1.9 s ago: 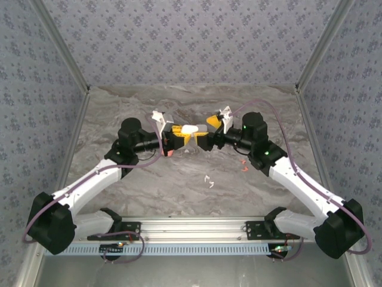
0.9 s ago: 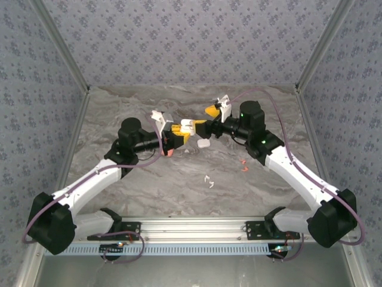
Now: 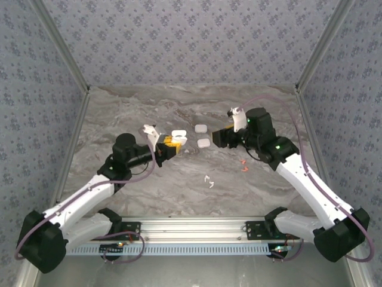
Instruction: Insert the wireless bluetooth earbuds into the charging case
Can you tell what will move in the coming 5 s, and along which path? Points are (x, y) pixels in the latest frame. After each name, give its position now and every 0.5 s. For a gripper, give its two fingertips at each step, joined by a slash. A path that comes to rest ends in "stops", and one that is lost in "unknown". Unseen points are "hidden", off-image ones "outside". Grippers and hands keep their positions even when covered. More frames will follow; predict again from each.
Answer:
white charging case: (179, 138) (171, 140) (171, 141) (171, 141) (173, 142) (177, 141) (180, 141) (183, 141) stops
white earbud: (207, 178) (207, 178) (207, 178) hidden hidden hidden hidden (184, 131) (182, 134) (180, 137) (180, 139)
robot's left gripper: (178, 141)/(180, 144) (171, 144)/(173, 146) (170, 145)/(172, 147) (170, 145)/(172, 147) (171, 145)/(173, 148) (171, 145)/(173, 148) (178, 146)/(180, 149) (182, 144)/(183, 147) stops
robot's right gripper: (213, 134)/(225, 130) (206, 168)/(216, 164) (201, 176)/(209, 172) (202, 178)/(208, 175) (204, 179)/(208, 177) (204, 167)/(207, 165) (202, 133)/(206, 130) (185, 133)/(188, 129) (182, 136)/(185, 132) (182, 138)/(185, 134) (181, 141)/(183, 137)

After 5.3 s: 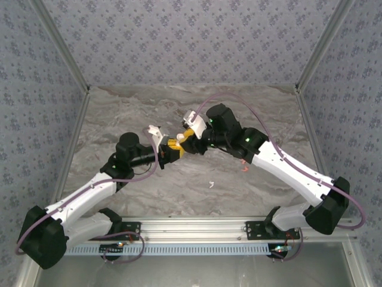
white charging case: (184, 141) (182, 139) (177, 136) (177, 138) (176, 139) (176, 139) (175, 139) (175, 139) (175, 139) (181, 142) (188, 145)
white earbud: (181, 141) (179, 139) (174, 137) (174, 139) (173, 140) (173, 140) (173, 140) (173, 140) (173, 140) (178, 142) (185, 145)
robot's left gripper: (183, 145)/(185, 148) (181, 142)/(183, 145) (177, 140)/(179, 143) (176, 142)/(178, 144) (175, 143)/(178, 146) (175, 143)/(177, 145) (175, 143)/(177, 146) (175, 143)/(177, 145) (175, 143)/(177, 145) (179, 145)/(181, 148) (189, 149)/(190, 152)
robot's right gripper: (180, 142)/(185, 136) (206, 132)/(215, 126) (214, 172)/(224, 170) (209, 179)/(218, 178) (206, 182)/(213, 181) (206, 183)/(211, 182) (206, 182)/(211, 181) (207, 184)/(212, 182) (207, 184)/(211, 182) (214, 153)/(217, 151) (208, 136)/(210, 132)

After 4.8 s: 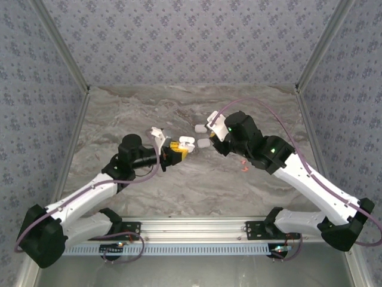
white charging case: (186, 144) (191, 146) (191, 146) (191, 146) (191, 146) (191, 146) (191, 145) (193, 136) (195, 135) (194, 140) (197, 151)
white earbud: (183, 145) (187, 146) (187, 146) (187, 146) (187, 146) (187, 146) (188, 145) (190, 137) (191, 136) hidden hidden
white earbud: hidden hidden hidden hidden hidden (194, 145) (195, 145) (196, 138) (196, 136) hidden hidden
robot's left gripper: (185, 148)/(187, 151) (190, 149)/(191, 152) (190, 150)/(191, 152) (190, 150)/(191, 152) (190, 151)/(191, 154) (190, 150)/(191, 152) (190, 148)/(192, 151) (193, 141)/(194, 144) (194, 140)/(196, 143) (194, 141)/(196, 144) (195, 151)/(197, 152)
robot's right gripper: (213, 135)/(216, 132) (202, 139)/(204, 135) (199, 142)/(200, 138) (198, 144)/(200, 140) (197, 147)/(199, 143) (193, 147)/(197, 140) (200, 134)/(213, 120) (197, 142)/(206, 133) (190, 143)/(197, 133) (195, 145)/(203, 133) (224, 129)/(245, 127)

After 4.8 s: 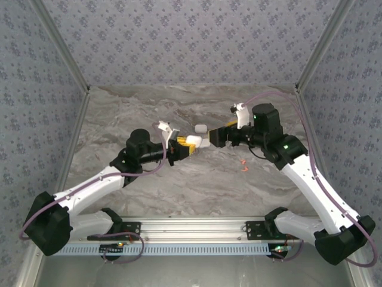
white charging case: (193, 141) (203, 166) stops
pink charging case: hidden (166, 151) (166, 151) (166, 151) (166, 151) (166, 151) (166, 151) hidden (171, 147) (179, 140) (183, 141)
robot's left gripper: (193, 143)/(194, 146) (202, 169)/(204, 168) (203, 167)/(208, 165) (186, 156)/(202, 154) (131, 133)/(147, 124) (119, 142)/(131, 130) (118, 144)/(131, 132) (119, 145)/(132, 133) (128, 143)/(138, 136) (159, 137)/(165, 135) (178, 139)/(183, 139)
robot's right gripper: (209, 133)/(227, 126) (234, 131)/(256, 132) (242, 133)/(264, 135) (243, 133)/(260, 138) (203, 152)/(219, 140) (168, 150)/(181, 135) (165, 158)/(174, 144) (166, 158)/(171, 149) (173, 154)/(177, 147) (185, 142)/(188, 133) (185, 143)/(187, 134)

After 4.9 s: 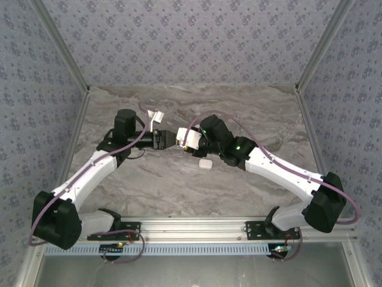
pink charging case: (183, 141) (184, 138) (186, 135) (186, 132) stops
robot's left gripper: (177, 139)/(181, 139) (183, 140)/(184, 139) (185, 137)/(186, 138) (183, 133)/(185, 136) (183, 133)/(185, 136) (183, 133)/(184, 136) (183, 135)/(185, 138) stops
robot's right gripper: (185, 144)/(187, 134) (185, 143)/(188, 134) (193, 143)/(204, 122) (199, 139)/(212, 119) (190, 135)/(201, 117) (190, 131)/(200, 114) (194, 125)/(206, 108) (238, 135)/(253, 134) (243, 157)/(252, 159) (243, 158)/(249, 160) (242, 160)/(247, 162)

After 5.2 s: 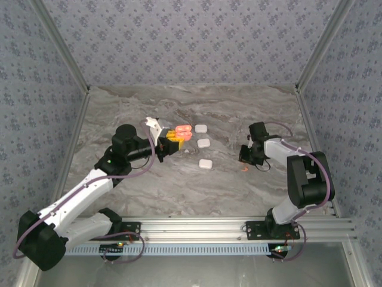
pink charging case: (183, 133) (186, 139) (189, 142) (192, 146) (193, 148) (194, 147) (194, 146) (192, 141) stops
pink earbud: (243, 161) hidden hidden hidden (189, 144) (190, 145) (190, 146) (188, 141) stops
robot's left gripper: (181, 136)/(183, 139) (183, 142)/(185, 145) (191, 151)/(193, 154) (192, 151)/(193, 154) (192, 151)/(193, 154) (192, 151)/(193, 154) (192, 150)/(194, 152) (190, 144)/(192, 147) stops
robot's right gripper: (242, 160)/(245, 161) (234, 140)/(237, 139) (204, 131)/(207, 128) (195, 141)/(197, 137) (193, 146)/(195, 142) (192, 148)/(194, 144) (190, 150)/(195, 140) (227, 133)/(239, 130) (243, 168)/(252, 170) stops

